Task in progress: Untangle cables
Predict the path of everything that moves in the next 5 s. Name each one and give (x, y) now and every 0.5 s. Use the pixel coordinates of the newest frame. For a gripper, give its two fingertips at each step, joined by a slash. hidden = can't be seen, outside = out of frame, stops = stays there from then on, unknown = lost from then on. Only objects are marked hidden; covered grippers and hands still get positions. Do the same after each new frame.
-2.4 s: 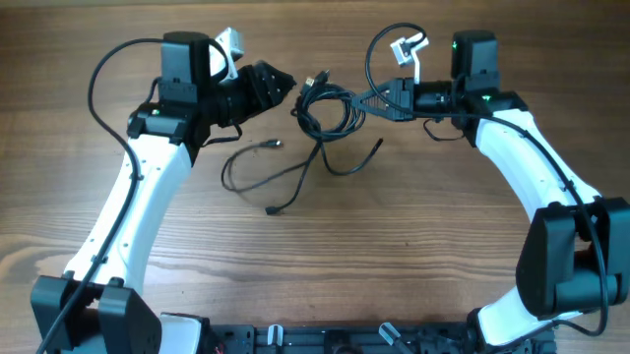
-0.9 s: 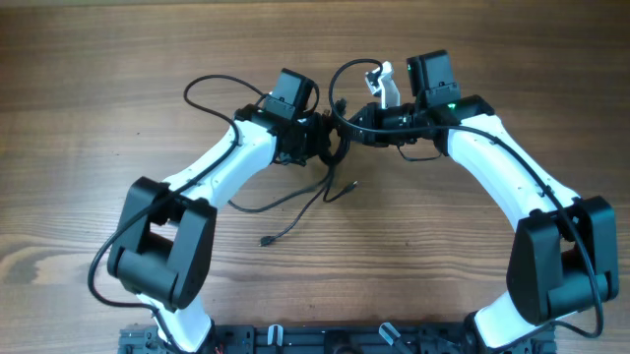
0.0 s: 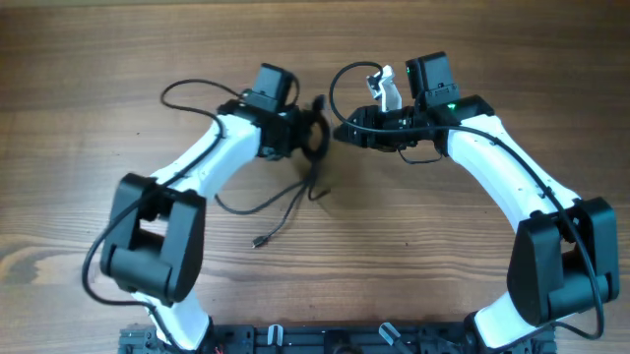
black cable: (307, 155) (320, 148) (329, 142) (337, 136) (362, 149) (362, 153) (362, 155) (363, 156) (357, 150) (334, 132) (333, 138)
long black cable: (290, 159) (300, 156) (308, 149) (315, 140) (356, 143) (356, 146) (356, 148) (357, 150) (349, 145) (317, 125) (309, 130)
thin black cable: (315, 146) (323, 134) (331, 128) (337, 126) (366, 140) (366, 143) (366, 145) (366, 146) (361, 144) (345, 141) (349, 149)
robot's left gripper: (303, 139)/(304, 139) (301, 137)/(301, 136) (321, 131)/(321, 130) (313, 86)/(313, 86) (196, 40)/(196, 40) (275, 86)/(275, 83) (329, 146)/(345, 127) (351, 154)/(361, 138) (352, 138)/(353, 137) (233, 74)/(233, 74) (243, 109)/(247, 99)
robot's right gripper: (335, 135)/(351, 138) (312, 132)/(328, 135) (333, 126)/(334, 127) (349, 134)/(351, 135) (381, 150)/(382, 151) (377, 152)/(378, 152) (376, 154)/(378, 154) (376, 154)/(378, 155) (376, 151)/(377, 152) (362, 146)/(364, 147) (371, 154)/(372, 155)

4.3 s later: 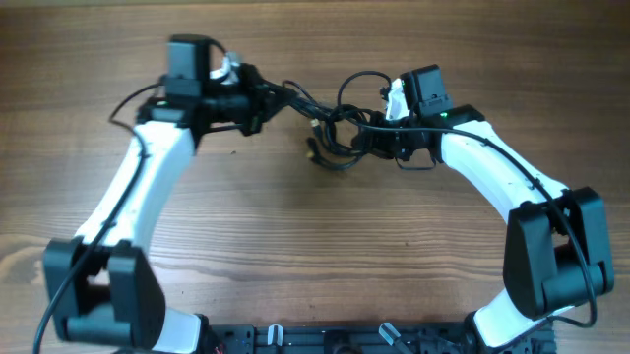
black cable: (337, 130) (331, 135) (343, 145) (359, 157) (359, 157) (360, 158) (353, 156) (335, 149) (320, 143) (349, 157) (359, 169)
long black cable: (323, 124) (308, 126) (320, 142) (340, 162) (340, 162) (342, 162) (335, 159) (316, 150) (300, 146) (335, 162) (354, 179)
thin black cable: (345, 138) (346, 146) (356, 153) (367, 159) (367, 159) (367, 160) (363, 158) (351, 150) (349, 146) (372, 144) (379, 148)
robot's left gripper: (289, 93)/(289, 93) (207, 77)/(207, 77) (276, 140)/(303, 112) (333, 147)/(347, 131) (327, 142)/(337, 129) (338, 162)/(349, 151) (347, 149)/(348, 149) (283, 84)/(283, 84) (225, 97)/(225, 97) (252, 133)/(279, 122) (267, 115)/(287, 99)
robot's right gripper: (357, 144)/(358, 144) (358, 150)/(359, 150) (374, 158)/(375, 158) (374, 158)/(376, 158) (375, 158)/(376, 158) (376, 158)/(377, 159) (378, 160)/(380, 161) (365, 148)/(367, 149) (368, 144)/(369, 144) (387, 133)/(388, 133) (393, 136)/(395, 136)

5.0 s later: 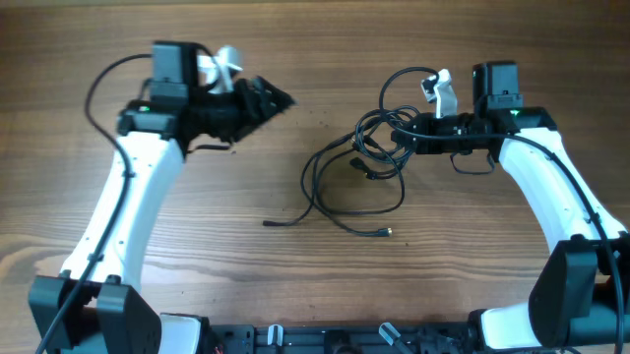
black cable: (359, 169) (351, 169) (345, 165) (342, 158) (341, 150) (340, 143) (348, 136) (370, 135) (374, 127) (385, 149) (332, 205)
long black cable: (354, 179) (348, 181) (340, 177) (334, 171) (329, 164) (325, 157) (327, 152) (341, 150) (344, 148) (341, 174) (341, 228)
thin black cable: (379, 148) (373, 148) (364, 142) (357, 136) (353, 131) (349, 126) (358, 124) (368, 139) (357, 139) (318, 147) (306, 157)
robot's left gripper: (267, 115)/(287, 99) (345, 141)/(357, 130) (351, 140)/(352, 139) (326, 124)/(326, 124) (338, 121)/(338, 121) (336, 124)/(337, 123) (348, 115)/(348, 115) (353, 127)/(354, 127) (327, 119)/(327, 119) (245, 133)/(246, 133) (221, 101)/(270, 87)
robot's right gripper: (393, 136)/(395, 136) (379, 137)/(380, 137) (378, 135)/(382, 136) (376, 103)/(388, 108) (361, 104)/(372, 111) (362, 109)/(373, 117) (382, 119)/(396, 121) (376, 107)/(391, 93) (399, 86)/(400, 85) (487, 82)/(487, 82) (440, 80)/(474, 82)

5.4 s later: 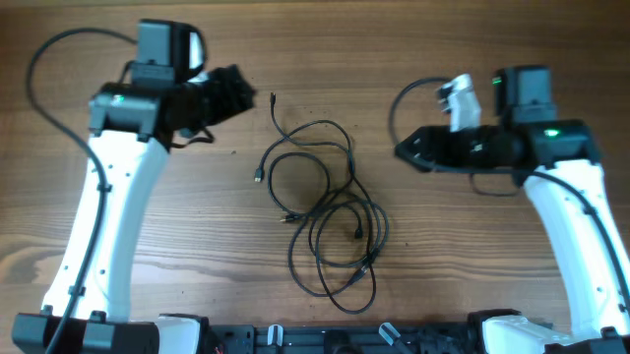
black cable: (323, 216) (323, 216) (319, 199) (313, 156) (314, 118) (319, 109) (320, 104) (320, 105) (325, 103) (434, 117) (473, 113)
long black cable: (337, 244) (337, 244) (332, 235) (310, 207) (297, 195) (304, 206) (315, 210) stops
thin black cable: (307, 165) (307, 165) (304, 165) (296, 152) (290, 146) stops
robot's left gripper: (211, 110)/(248, 91) (170, 118)/(205, 89) (171, 125)/(206, 95) (224, 103)/(257, 90) (273, 93)/(297, 94) (313, 79)/(313, 79) (294, 13)/(294, 13) (291, 7)/(291, 7) (290, 26)/outside (218, 104)/(250, 60) (199, 109)/(238, 71)
robot's right gripper: (393, 154)/(415, 152) (337, 204)/(349, 191) (331, 204)/(331, 204) (312, 90)/(312, 90) (338, 63)/(339, 63) (395, 29)/(395, 29) (394, 69)/(421, 56) (334, 113)/(339, 85) (330, 90)/(331, 90) (473, 74)/(473, 74) (467, 105)/(467, 105)

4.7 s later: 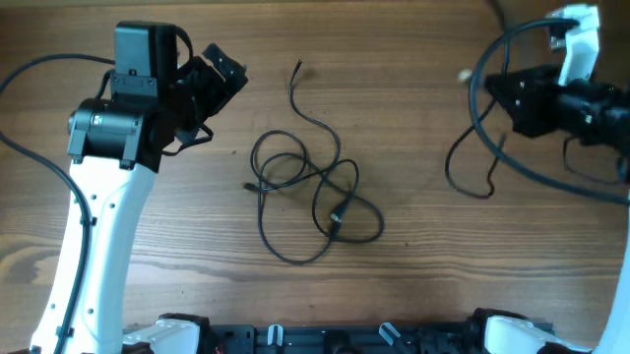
black cable: (477, 123) (471, 106) (586, 128) (579, 145) (583, 149) stops
long black cable: (317, 210) (317, 210) (317, 210) (317, 210) (317, 210) (313, 199) (301, 171) (290, 143) (274, 143) (277, 145) (307, 140)
robot's left gripper: (203, 109)/(240, 69) (199, 111)/(238, 73) (199, 111)/(238, 73) (199, 111)/(238, 73) (277, 140)/(322, 136) (323, 180)/(333, 181) (331, 71)/(331, 71) outside outside outside (154, 101)/(196, 50)
robot's right gripper: (485, 80)/(486, 80) (493, 66)/(494, 66) (626, 70)/(626, 71) (546, 78)/(583, 108) (501, 52)/(539, 74) (498, 53)/(536, 74) (485, 58)/(517, 76) (417, 65)/(433, 58) (288, 83)/(299, 40) (273, 59)/(273, 59) (354, 67)/(355, 67)

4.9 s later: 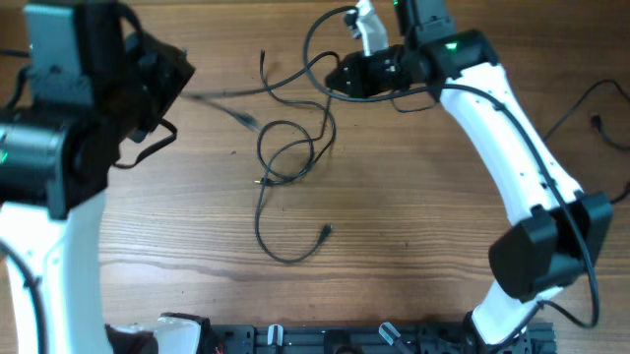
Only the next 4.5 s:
long black cable: (281, 152) (411, 88) (541, 25) (527, 49) (512, 67) stops
thin black cable: (294, 134) (294, 134) (294, 134) (294, 134) (294, 134) (294, 134) (294, 134) (282, 139) (433, 74) (581, 148)
robot's left gripper: (159, 88)/(183, 53) (160, 97)/(204, 51) (159, 96)/(204, 50) (160, 92)/(204, 46) (161, 91)/(210, 50) (141, 87)/(188, 45) (135, 88)/(182, 45) stops
robot's right gripper: (332, 81)/(333, 81) outside outside (549, 34)/(594, 56) (518, 30)/(560, 48) (364, 92)/(389, 95) (313, 148)/(332, 153) (310, 155)/(310, 155) (496, 63)/(496, 63) outside

